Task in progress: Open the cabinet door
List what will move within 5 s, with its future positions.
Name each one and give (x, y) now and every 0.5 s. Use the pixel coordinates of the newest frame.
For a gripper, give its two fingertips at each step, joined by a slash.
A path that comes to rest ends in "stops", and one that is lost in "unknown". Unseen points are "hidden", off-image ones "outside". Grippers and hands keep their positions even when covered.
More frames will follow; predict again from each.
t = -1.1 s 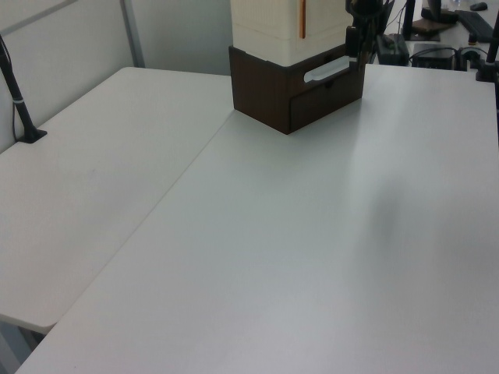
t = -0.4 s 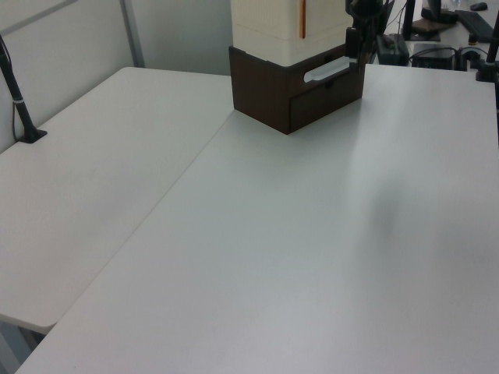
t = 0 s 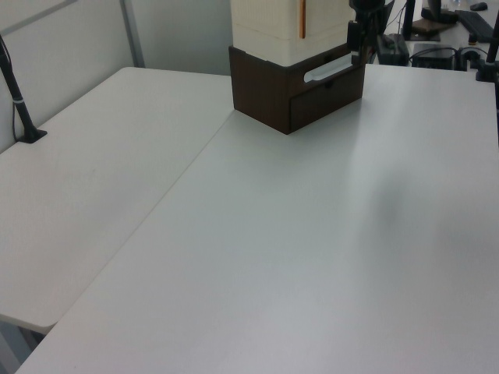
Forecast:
cream cabinet door with orange handle: (327, 17) (327, 17) (327, 17) (327, 17) (327, 17) (327, 17) (330, 18) (340, 21) (346, 22) (350, 23) (362, 22)
gripper: (372, 46)/(358, 64) (365, 20)/(342, 32) (336, 9)/(313, 16) (318, 6)/(300, 12) (310, 8)/(298, 12) (306, 9)/(302, 11) (312, 12)/(309, 14) (356, 21)/(341, 29) outside outside outside/(327, 6)

